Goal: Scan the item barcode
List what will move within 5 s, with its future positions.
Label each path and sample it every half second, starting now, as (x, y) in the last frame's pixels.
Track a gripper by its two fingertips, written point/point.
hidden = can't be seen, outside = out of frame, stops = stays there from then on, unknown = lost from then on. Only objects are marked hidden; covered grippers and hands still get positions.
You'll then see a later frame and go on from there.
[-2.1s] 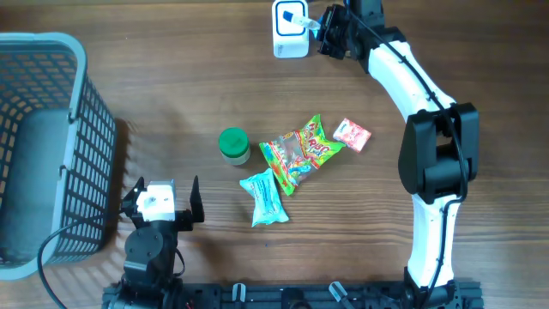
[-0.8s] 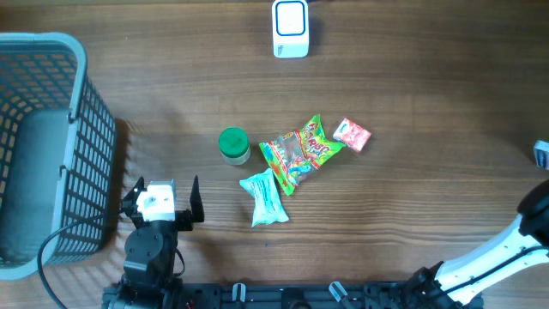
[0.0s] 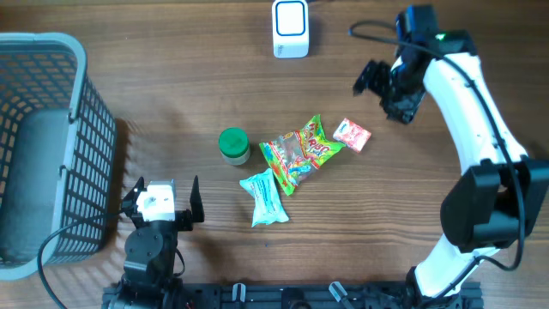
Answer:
small pink packet: (352, 135) (352, 135) (349, 148) (333, 148) (313, 81) (294, 15) (288, 7) (287, 11) hidden (520, 142) (522, 142)
robot's right gripper: (357, 95)/(388, 115) (354, 128)/(375, 139) (359, 147)/(360, 147) (344, 151)/(345, 153) (320, 137)/(321, 138) outside outside outside (524, 91)/(525, 92) (451, 75)/(490, 94) (282, 146)/(318, 168)

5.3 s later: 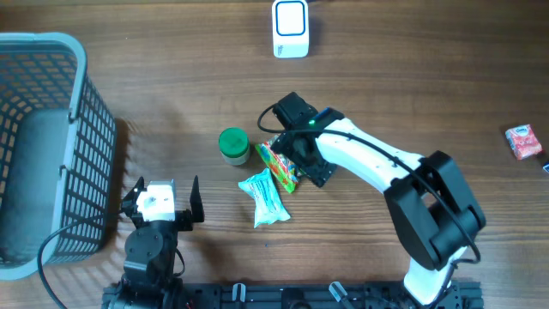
green Haribo candy bag: (294, 154) (283, 138) (272, 122) (268, 98) (281, 60) (293, 21) (309, 10) (424, 42) (520, 83) (525, 103) (525, 103)
robot's right gripper: (285, 152)/(315, 176) (303, 167)/(303, 168) (291, 155)/(291, 156) (261, 122)/(261, 122) (263, 121)/(263, 121) (298, 23)/(299, 23) (307, 10)/(309, 10) (409, 36)/(410, 36) (513, 74)/(539, 100) (263, 92)/(300, 101) (219, 139)/(258, 131)

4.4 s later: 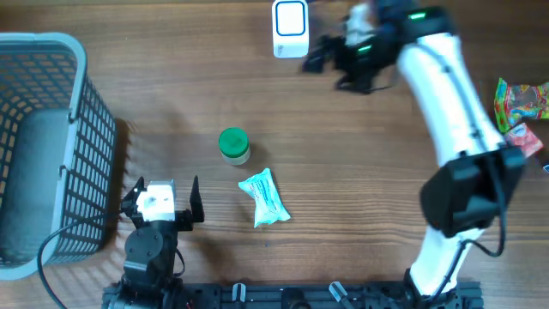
jar with green lid: (234, 146) (234, 144) (237, 141) (253, 131) (256, 129) (264, 138) (274, 145) (276, 146) (280, 146) (296, 145) (302, 145)
robot's right gripper: (300, 71)/(333, 86) (220, 138)/(260, 130) (220, 147)/(258, 138) (243, 109)/(279, 112) (243, 99)/(274, 126) (249, 128)/(274, 144) (277, 150)/(309, 123) (268, 114)/(277, 155) (271, 137)/(283, 158) (290, 155)/(324, 137) (286, 135)/(327, 135)

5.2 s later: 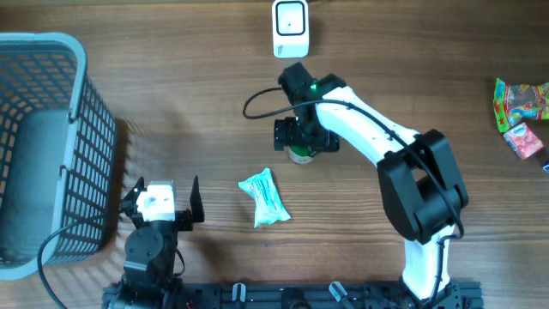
jar with green lid: (302, 145) (293, 151) (285, 169) (265, 113) (271, 7) hidden (476, 94) (495, 118) stops
teal packet: (265, 198) (265, 198) (265, 198) (265, 198) (265, 198) (265, 198) (265, 198) (265, 198) (265, 198) (255, 183) (242, 164)
robot's right gripper: (282, 147)/(320, 148) (279, 155)/(304, 156) (265, 171)/(290, 179) (239, 107)/(261, 106) (259, 5)/outside outside (442, 73)/(468, 86) (481, 102)/(516, 127) (282, 137)/(322, 130) (263, 200)/(289, 190) (244, 169)/(253, 166)

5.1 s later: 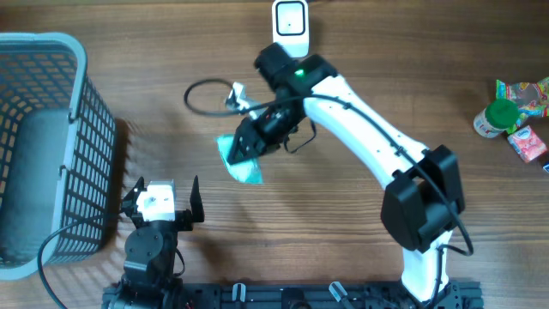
teal packet: (239, 160) (244, 121) (236, 134) (234, 124) (238, 79) (254, 17) hidden (451, 76) (458, 81) (470, 88) (470, 88)
robot's right gripper: (231, 162)/(237, 160) (236, 113)/(238, 119) (227, 130)/(231, 138) (225, 135)/(230, 145) (223, 62)/(223, 68) (257, 4)/(265, 4) (288, 2)/(298, 3) (409, 19)/(420, 22) (469, 45)/(505, 68) outside outside

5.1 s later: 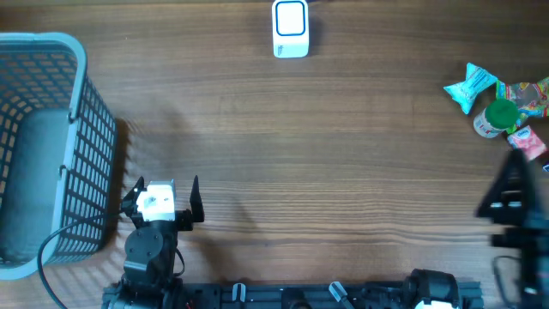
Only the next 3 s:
robot's left gripper: (146, 178)/(193, 179) (146, 178)/(193, 179) (146, 178)/(193, 179) (146, 178)/(193, 179) (141, 163)/(189, 162) (152, 162)/(199, 167) (138, 164)/(186, 164)
robot's right gripper: (519, 145)/outside (427, 147)/(472, 146) (412, 154)/(454, 159) stops

